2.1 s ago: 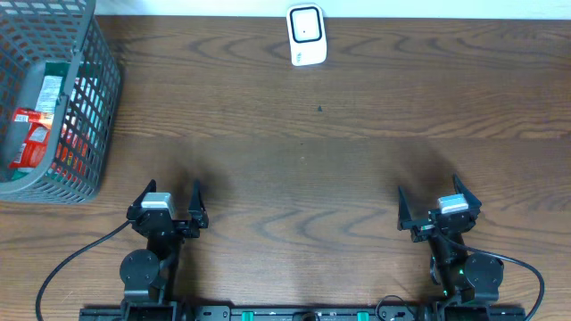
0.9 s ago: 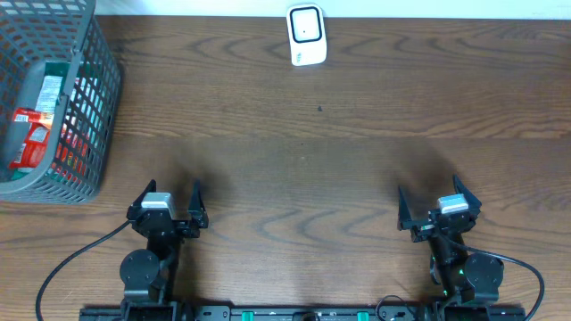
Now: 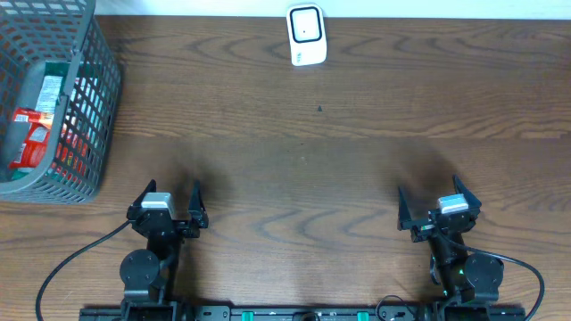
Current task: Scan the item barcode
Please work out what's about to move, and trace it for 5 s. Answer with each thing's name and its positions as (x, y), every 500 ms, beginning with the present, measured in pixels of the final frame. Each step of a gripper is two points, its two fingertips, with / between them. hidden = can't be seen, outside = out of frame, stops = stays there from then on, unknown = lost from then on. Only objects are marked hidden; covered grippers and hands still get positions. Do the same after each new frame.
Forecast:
robot's left gripper: (155, 182)/(195, 182) (155, 182)/(195, 182) (155, 182)/(195, 182) (155, 182)/(195, 182) (155, 182)/(195, 182) (155, 182)/(195, 182) (155, 182)/(195, 182) (161, 188)/(201, 189) (134, 176)/(182, 173) (114, 40)/(173, 33) outside/(28, 42)

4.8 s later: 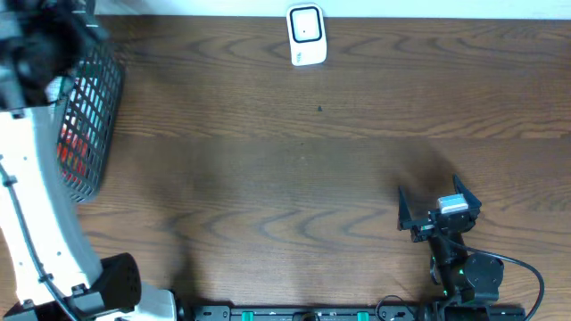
small orange and white box: hidden (55, 122) (55, 122) hidden hidden (51, 95) (58, 90) (142, 101) (276, 127) (295, 122) (282, 116)
robot's left gripper: (44, 62)/(83, 28) (3, 102)/(27, 62) (36, 118)/(56, 88) (57, 128)/(72, 107) (57, 126)/(65, 116) (54, 119)/(57, 115) outside (188, 88)/(193, 86) (295, 124)/(300, 124) (288, 113)/(294, 113) (276, 107)/(281, 107)

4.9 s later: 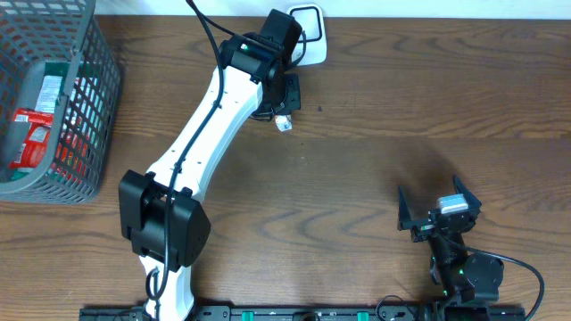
small orange and white box: (281, 112) (285, 130) (334, 151) (356, 165) hidden (352, 173) stops
robot's left gripper: (276, 107)/(281, 106) (281, 127)/(286, 127) (331, 149)/(336, 149) (353, 160)/(357, 161) (356, 163)/(361, 164) (341, 167)/(363, 173) (328, 150)/(359, 155) (220, 124)/(255, 117) (166, 141)/(204, 129) stops
robot's right gripper: (401, 188)/(450, 177) (401, 188)/(450, 177) (401, 188)/(450, 177) (401, 188)/(450, 177) (397, 189)/(445, 177) (397, 189)/(445, 177) (404, 185)/(451, 179) (406, 168)/(452, 165) (372, 164)/(395, 167) (353, 168)/(382, 170) (344, 166)/(370, 168)

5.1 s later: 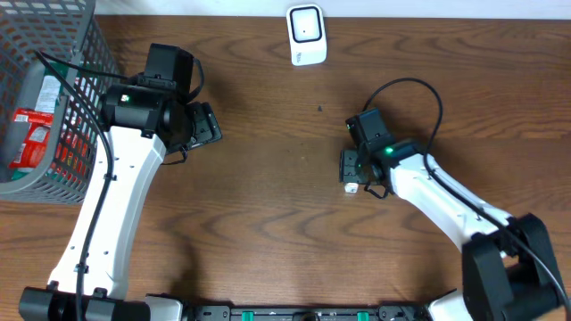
small orange and white box: (352, 173) (361, 170) (384, 164) (442, 171) (473, 173) (465, 171) (463, 173) (461, 175) (459, 176) hidden hidden
robot's left gripper: (165, 144)/(206, 131) (165, 144)/(206, 131) (165, 144)/(206, 131) (165, 144)/(206, 131) (165, 144)/(206, 131) (165, 144)/(206, 131) (165, 144)/(206, 131) (165, 144)/(206, 131) (165, 144)/(206, 131) (165, 117)/(207, 102) (7, 102)/(36, 60)
robot's right gripper: (344, 169)/(369, 171) (349, 173)/(357, 174) (390, 162)/(393, 163) (469, 169)/(473, 172) (474, 166)/(479, 169) (460, 168)/(466, 172) (454, 165)/(471, 176) (460, 138)/(478, 149) (382, 148)/(402, 151) (347, 156)/(381, 156) (345, 155)/(382, 154)

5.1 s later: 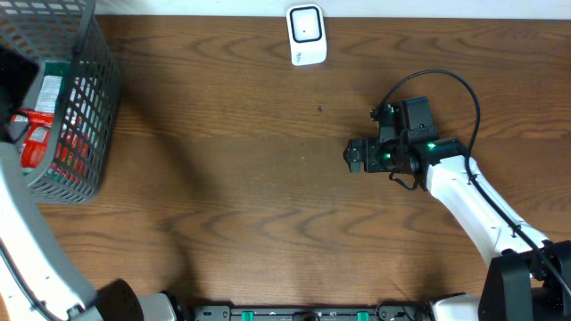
red snack pouch: (48, 151) (48, 151) (48, 151) (48, 151) (48, 149) (46, 147) (21, 120) (130, 101) (254, 143) (284, 161) (291, 169)
robot's left gripper: outside/(16, 72) (2, 153)/(17, 114) (28, 164)/(45, 130) (40, 172)/(57, 139) (51, 176)/(66, 145) (59, 159)/(62, 152) outside (121, 108)/(129, 101) (256, 149)/(264, 148) (274, 164)/(300, 163) (272, 150)/(284, 150)
robot's right gripper: (346, 154)/(384, 154) (348, 154)/(386, 153) (347, 153)/(386, 152) (348, 152)/(386, 151) (349, 152)/(388, 151) (349, 152)/(388, 151) (349, 152)/(388, 151) (373, 150)/(409, 157) (390, 154)/(426, 164) (388, 154)/(424, 164) (365, 154)/(365, 154)

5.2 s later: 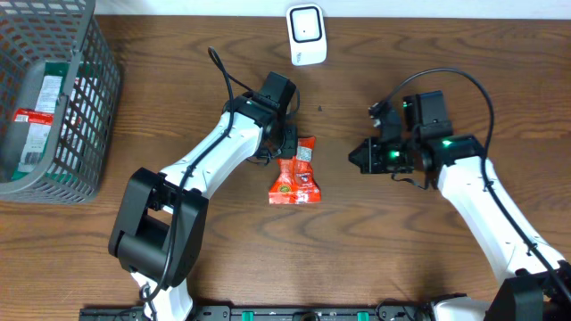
red snack pouch: (294, 172) (296, 173) (296, 174) (302, 173) (314, 170) (320, 169) (326, 167) (331, 165) (342, 162) (352, 160) (349, 158)
robot's left gripper: (275, 149)/(287, 150) (273, 164)/(280, 164) (265, 155)/(275, 155) (252, 183)/(261, 183) (311, 191)/(321, 190) (307, 176)/(319, 178) (279, 157)/(291, 157) (290, 167)/(300, 167) (320, 168)/(330, 169) (313, 167)/(328, 168) (232, 156)/(257, 153)
robot's right gripper: (349, 157)/(349, 157) (331, 174)/(331, 174) (313, 176)/(319, 175) (306, 173)/(322, 170) (342, 170)/(359, 173) (356, 170)/(374, 176) (352, 159)/(368, 161) (336, 159)/(355, 155) (354, 160)/(376, 158) (367, 160)/(398, 161) (358, 130)/(391, 119)

